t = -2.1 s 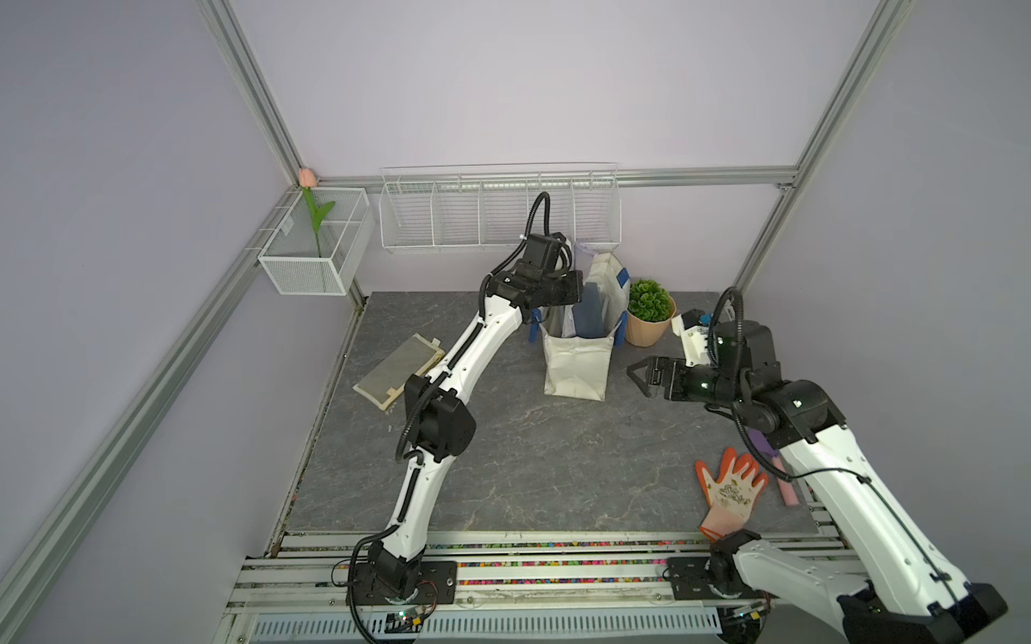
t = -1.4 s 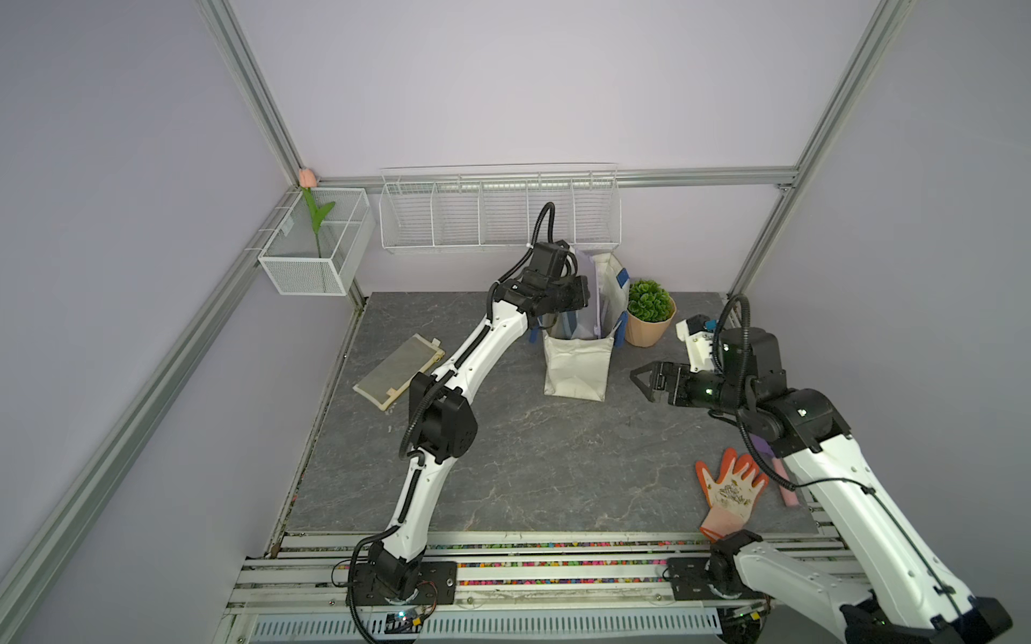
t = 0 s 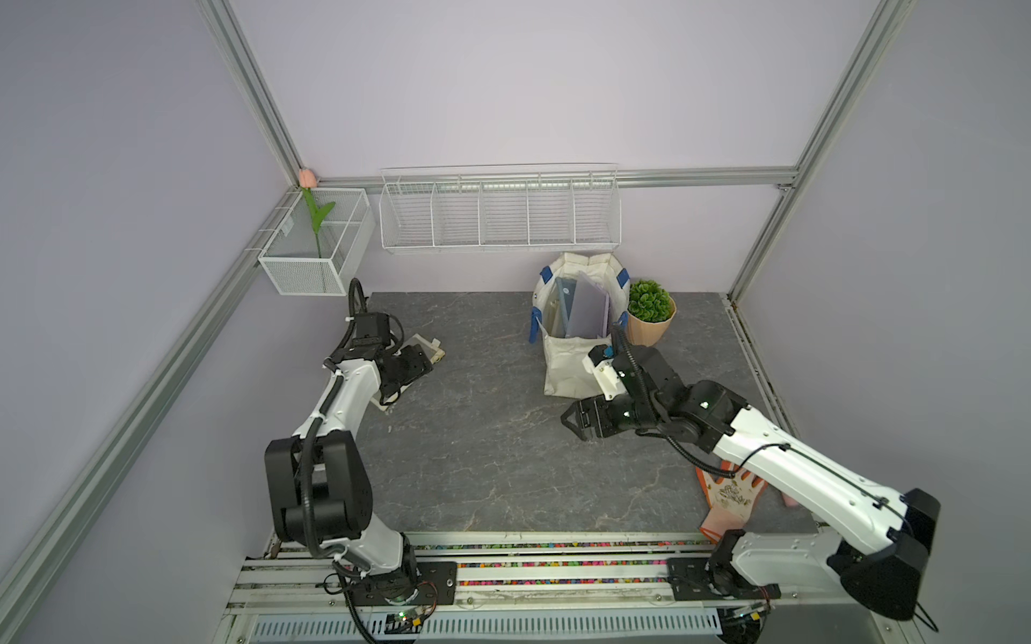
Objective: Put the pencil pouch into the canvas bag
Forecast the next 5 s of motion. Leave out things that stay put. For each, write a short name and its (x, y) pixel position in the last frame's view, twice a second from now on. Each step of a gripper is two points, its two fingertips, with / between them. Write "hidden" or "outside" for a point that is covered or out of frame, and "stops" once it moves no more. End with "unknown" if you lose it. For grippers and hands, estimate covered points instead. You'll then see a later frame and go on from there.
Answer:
cream-edged mesh pencil pouch: (400, 372) (400, 372) (403, 373) (418, 401) (465, 436) (470, 438) (470, 438) (472, 435) (477, 422) (510, 359) (544, 297)
robot's left gripper: (404, 381)/(431, 365) (395, 375)/(419, 361) (403, 387)/(424, 374) (427, 414)/(446, 400) (496, 442)/(516, 428) (484, 421)/(502, 405) (432, 451)/(448, 431) (450, 457)/(462, 439) (461, 444)/(462, 442) (459, 372)/(460, 371) (532, 278)/(533, 278)
robot's right gripper: (559, 415)/(592, 406) (528, 415)/(560, 403) (520, 405)/(551, 394) (526, 406)/(556, 399) (552, 415)/(583, 411) (534, 430)/(564, 427) (494, 442)/(524, 438) (482, 441)/(502, 438) (486, 443)/(498, 442) (501, 402)/(527, 396) (600, 351)/(635, 354)

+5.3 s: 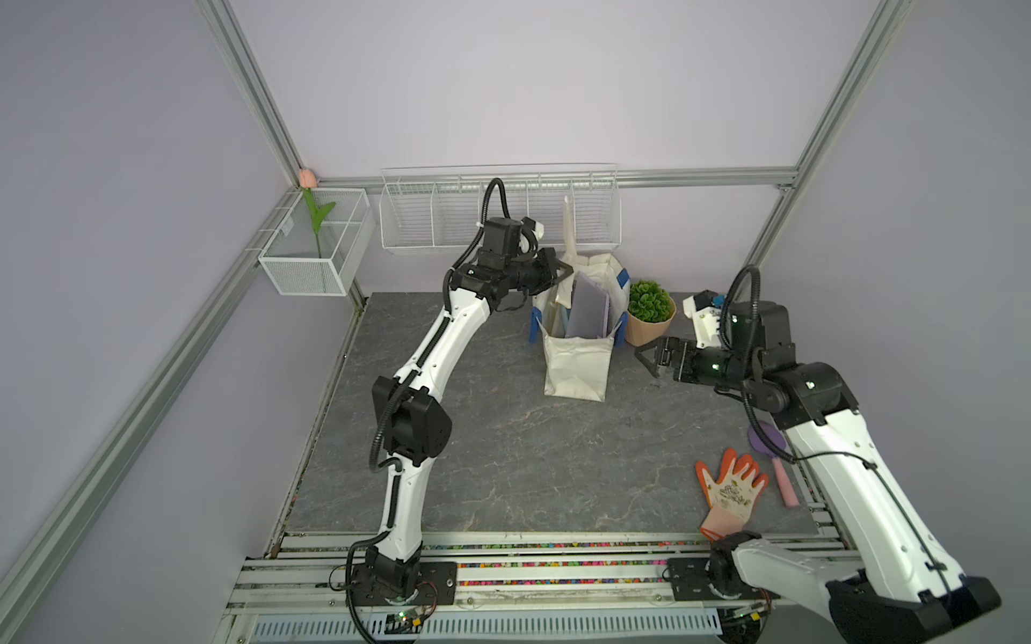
cream-edged mesh pencil pouch: (567, 256) (577, 260) (587, 264) (590, 279) (589, 294) (582, 303) (576, 309) stops
robot's left gripper: (572, 271)/(573, 270) (584, 304)/(585, 304) (598, 285)/(599, 284) (600, 294)/(601, 294) (593, 322)/(594, 322) (564, 308)/(586, 300) (483, 330)/(527, 328) (384, 441)/(428, 423) (356, 433)/(397, 411) (360, 403)/(401, 384) (375, 393)/(416, 380)
robot's right gripper: (638, 349)/(674, 355) (652, 354)/(688, 361) (649, 360)/(684, 367) (651, 361)/(686, 368) (658, 358)/(693, 367) (662, 360)/(697, 368) (692, 383)/(734, 391) (712, 431)/(753, 446) (705, 407)/(742, 420) (690, 383)/(725, 391) (684, 381)/(719, 386)

